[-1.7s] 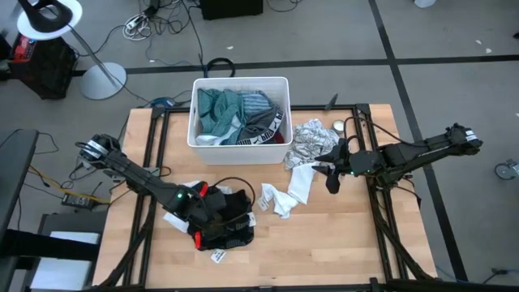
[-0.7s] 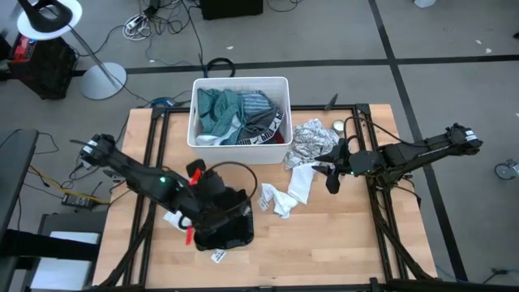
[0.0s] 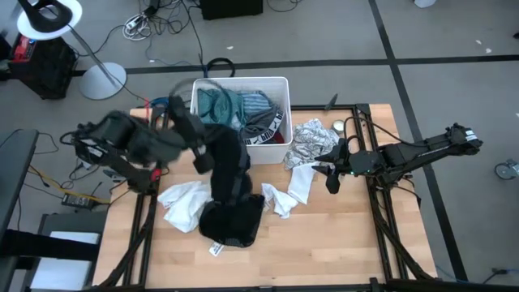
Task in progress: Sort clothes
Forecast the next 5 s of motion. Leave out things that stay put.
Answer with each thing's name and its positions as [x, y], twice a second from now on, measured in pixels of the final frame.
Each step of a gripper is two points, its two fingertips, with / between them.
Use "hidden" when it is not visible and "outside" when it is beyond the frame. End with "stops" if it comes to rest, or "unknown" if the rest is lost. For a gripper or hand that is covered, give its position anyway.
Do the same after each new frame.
black underwear: [229, 165] [223, 114] [226, 99] [235, 106] [234, 121] stops
robot's left gripper: [218, 125]/[218, 125] [212, 66]/[212, 66] [199, 21]/[199, 21] [232, 71]/[232, 71] [239, 103]/[239, 103] [239, 112]/[240, 113] [234, 104]/[239, 110] [235, 126]/[237, 134] [218, 153]/[220, 162] [208, 172]/[208, 181] [204, 178]/[205, 185]
robot's right gripper: [312, 167]/[315, 159] [312, 167]/[315, 159] [313, 167]/[315, 159] [313, 167]/[315, 159] [313, 167]/[315, 159] [313, 167]/[315, 160] [313, 167]/[315, 159] [306, 167]/[308, 160] [281, 186]/[282, 177] [257, 199]/[257, 190] [243, 209]/[243, 199]

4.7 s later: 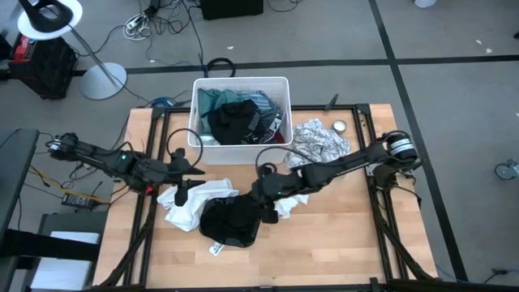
black underwear with white tag: [231, 221] [231, 221] [231, 221] [232, 218] [234, 205] [242, 180] [260, 137] [264, 91] [267, 79] [259, 111] [257, 120]
robot's right gripper: [250, 204]/[249, 195] [244, 212]/[243, 199] [244, 212]/[243, 199] [244, 205]/[244, 205] [244, 184]/[244, 184] [251, 140]/[251, 140] [260, 92]/[260, 92] [268, 28]/[268, 28] [255, 26]/[255, 26] [256, 64]/[256, 64] [248, 107]/[248, 107]

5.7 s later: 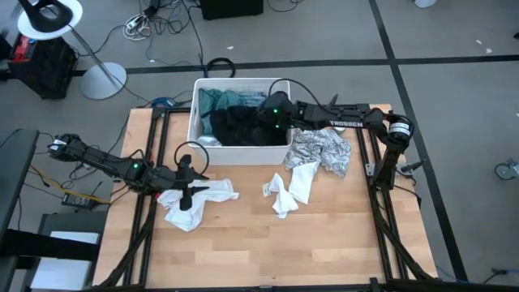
white sock: [302, 182] [302, 182] [302, 182] [302, 182] [302, 182] [302, 181] [301, 178] [301, 175] [291, 163] [268, 140] [245, 117]
robot's right gripper: [252, 126]/[253, 125] [251, 117]/[256, 110] [284, 123]/[289, 115] [308, 150]/[313, 144] [312, 166]/[318, 162] [314, 167]/[320, 163] [305, 173]/[308, 170] [298, 174]/[298, 173] [299, 158]/[300, 158] [292, 126]/[292, 126] [254, 106]/[254, 106]

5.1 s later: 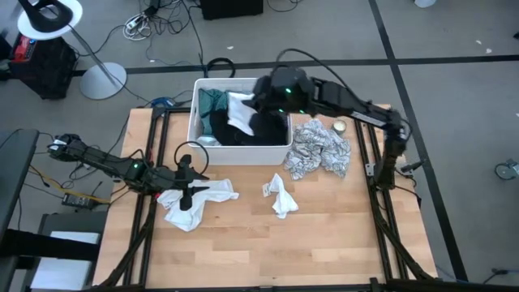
white sock: [241, 112] [236, 116] [230, 120] stops
white sock with tag: [281, 196] [281, 196] [281, 196] [281, 196] [281, 196] [281, 196] [281, 196] [281, 196] [281, 196] [277, 196] [269, 196]
robot's right gripper: [245, 102]/[245, 102] [225, 91]/[225, 91] [229, 126]/[230, 125] [229, 123]/[233, 116] [245, 120]/[250, 109] [264, 138]/[268, 126] [281, 136]/[286, 125] [300, 143]/[306, 132] [291, 175]/[295, 167] [281, 190]/[286, 180] [272, 197]/[275, 190]

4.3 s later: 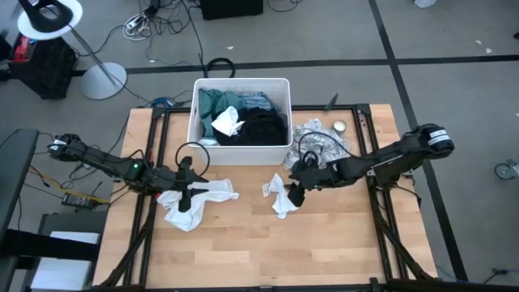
white sock with tag: [281, 196] [272, 196] [264, 196] [249, 165] [239, 134] [236, 115] [235, 110] [234, 116] [233, 120] stops
robot's left gripper: [209, 182]/[209, 191] [209, 182]/[209, 191] [209, 182]/[209, 190] [209, 182]/[209, 190] [209, 182]/[209, 190] [210, 181]/[210, 189] [213, 179]/[213, 187] [214, 178]/[214, 186] [213, 180]/[213, 188] [204, 187]/[205, 195] [197, 190]/[198, 197]
robot's right gripper: [284, 186]/[289, 178] [275, 196]/[281, 185] [264, 191]/[264, 191] [243, 164]/[243, 164] [240, 98]/[240, 97] [242, 81]/[242, 81] [237, 107]/[238, 105] [247, 109]/[251, 101] [272, 132]/[275, 122] [282, 140]/[285, 130] [307, 159]/[311, 149]

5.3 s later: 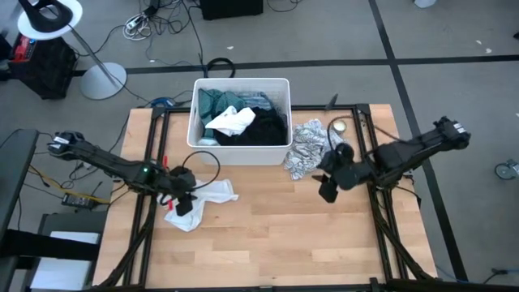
white garment: [196, 202] [201, 204] [212, 169] [224, 131] [222, 107] stops
robot's left gripper: [196, 192]/[197, 198] [204, 198]/[204, 198] [216, 179]/[216, 179] [213, 116]/[213, 116] [217, 81]/[217, 81] [211, 86]/[214, 89] [206, 85]/[214, 91] [210, 128]/[213, 136] [216, 165]/[217, 174] [218, 177]/[219, 186] [221, 179]/[222, 188]
robot's right gripper: [313, 175]/[317, 166] [299, 183]/[303, 175] [304, 181]/[308, 174] [305, 177]/[309, 170] [305, 177]/[309, 170] [306, 176]/[310, 169] [306, 176]/[310, 169] [306, 180]/[309, 173] [306, 172]/[311, 165] [310, 152]/[324, 140] [312, 152]/[326, 139]

